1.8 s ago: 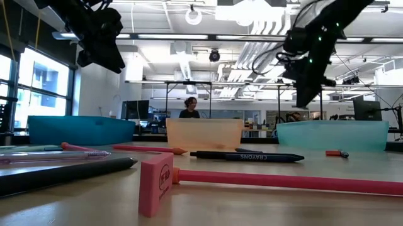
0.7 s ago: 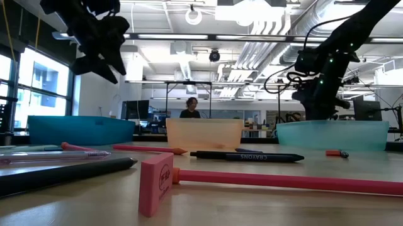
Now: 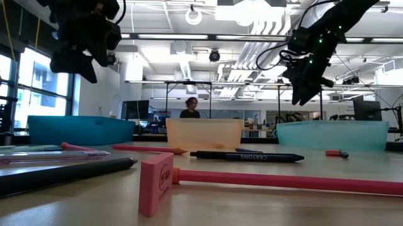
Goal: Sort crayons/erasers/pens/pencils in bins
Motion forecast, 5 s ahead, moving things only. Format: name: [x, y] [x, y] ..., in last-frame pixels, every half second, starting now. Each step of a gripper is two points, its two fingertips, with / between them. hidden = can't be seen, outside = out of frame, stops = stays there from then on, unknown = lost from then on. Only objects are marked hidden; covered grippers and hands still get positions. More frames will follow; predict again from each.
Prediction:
clear pink pen: [52, 156] [52, 156] [52, 156] [52, 156] [52, 156] [52, 156] [52, 155] [62, 147] [113, 117] [162, 87] [201, 57]
robot's left gripper: [94, 81]/[104, 67] [80, 40]/[84, 13] [69, 26]/outside [59, 77]/[62, 57] [27, 123]/[29, 117] [2, 155]/outside outside outside [37, 153]/[36, 152] [189, 83]/[192, 78] [263, 15]/[266, 10]
robot's right gripper: [294, 104]/[300, 104] [285, 92]/[292, 95] [277, 86]/[285, 90] [278, 85]/[285, 88] [279, 85]/[285, 88] [279, 85]/[285, 88] [279, 85]/[285, 88] [281, 86]/[286, 89] [284, 65]/[286, 72] [305, 16]/[301, 31] outside

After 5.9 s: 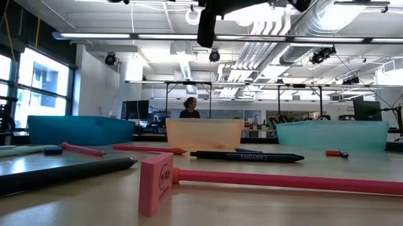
clear pink pen: [272, 3] [272, 4] [271, 10] [305, 33] hidden hidden hidden hidden hidden hidden hidden
robot's left gripper: outside outside [272, 8]/outside [264, 33]/[275, 13] [254, 45]/[263, 31] [210, 37]/[216, 28] [187, 48]/[193, 41] [178, 55]/[183, 48] [132, 68]/[136, 65] [106, 58]/[109, 55] [103, 61]/[105, 58]
robot's right gripper: outside outside outside [296, 14]/[295, 16] [357, 18]/[356, 20] outside outside outside outside outside outside

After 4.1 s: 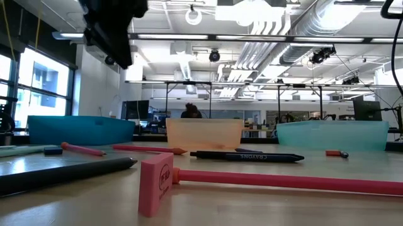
dark blue crayon: [343, 154] [343, 154] [343, 154] [343, 154] [343, 154] [343, 154] [343, 154] [343, 154] [347, 154] [351, 154] [355, 154]
robot's left gripper: [126, 68]/[129, 65] [104, 54]/[107, 52] [102, 64]/[104, 60] [134, 62]/[133, 56] [137, 74]/[138, 69] [130, 83]/[132, 80] [132, 71]/[133, 68] stops
robot's right gripper: outside outside [392, 19]/[391, 33] [333, 48]/[337, 56] [310, 62]/[314, 67] [311, 76]/[321, 82] [319, 97]/[334, 104] [331, 126]/[350, 130] [339, 152]/[359, 154] [352, 160]/[362, 160] [363, 161]/[364, 161]

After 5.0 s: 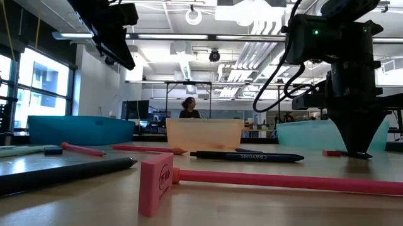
dark blue crayon: [355, 154] [348, 143] [342, 131] [306, 108] [254, 75] [231, 41] [228, 34] [224, 27] [218, 22] [213, 19] [214, 20]
robot's left gripper: [133, 69]/[134, 67] [133, 69]/[134, 67] [136, 68]/[138, 66] [144, 64]/[146, 59] [148, 60]/[150, 53] [158, 49]/[161, 34] [187, 29]/[187, 10] [210, 25]/[210, 3] [216, 24]/[215, 2] [215, 20]/[215, 7] [215, 14]/[215, 13]
robot's right gripper: [363, 161]/[364, 161] [366, 155]/[366, 155] [355, 139]/[355, 139] [306, 109]/[306, 109] [255, 77]/[256, 77] [228, 38]/[228, 38] [223, 22]/[223, 23] [223, 23]/[223, 23] [215, 26]/[215, 26] [212, 23]/[212, 24] [212, 24]/[212, 24]

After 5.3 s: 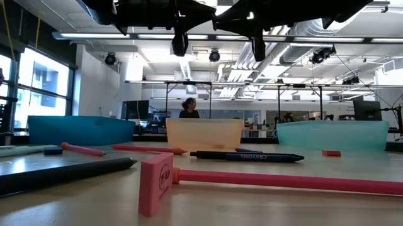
dark blue crayon: [214, 21] [200, 46] [148, 67] [103, 88] [95, 101] [94, 110] hidden hidden hidden hidden hidden
robot's left gripper: [215, 15]/[215, 13] [202, 41]/[202, 40] [152, 60]/[153, 60] [112, 81]/[112, 81] [102, 98]/[102, 98] [100, 107]/[101, 107] [105, 110]/[108, 110] [107, 102]/[113, 103] [130, 65]/[135, 62] [128, 59]/[132, 54] [128, 58]/[133, 54]
robot's right gripper: [212, 22]/[212, 25] [213, 31]/[217, 46] [217, 47]/[222, 62] [217, 49]/[222, 63] [217, 50]/[223, 64] [218, 51]/[223, 65] [219, 54]/[224, 67] [222, 48]/[228, 62] [256, 51]/[265, 61] [296, 95]/[313, 101] [320, 123]/[342, 127]

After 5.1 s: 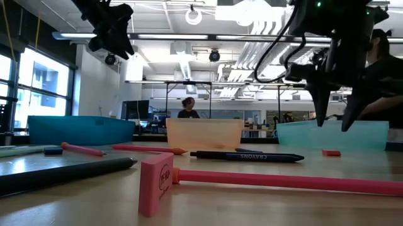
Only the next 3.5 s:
small red eraser: [331, 153] [333, 153] [335, 153] [335, 148] [323, 120] [312, 92] hidden hidden
robot's left gripper: [128, 58]/[133, 54] [128, 58]/[133, 54] [129, 58]/[133, 54] [129, 58]/[132, 54] [128, 58]/[132, 55] [129, 58]/[133, 54] [131, 56]/[135, 51] [136, 50]/[138, 43]
robot's right gripper: [320, 128]/[342, 132] [320, 148]/[341, 150] [333, 160]/[345, 160] [330, 152]/[337, 152] [301, 113]/[306, 114] [308, 92]/[312, 92] [314, 113]/[318, 113] [323, 135]/[327, 135]

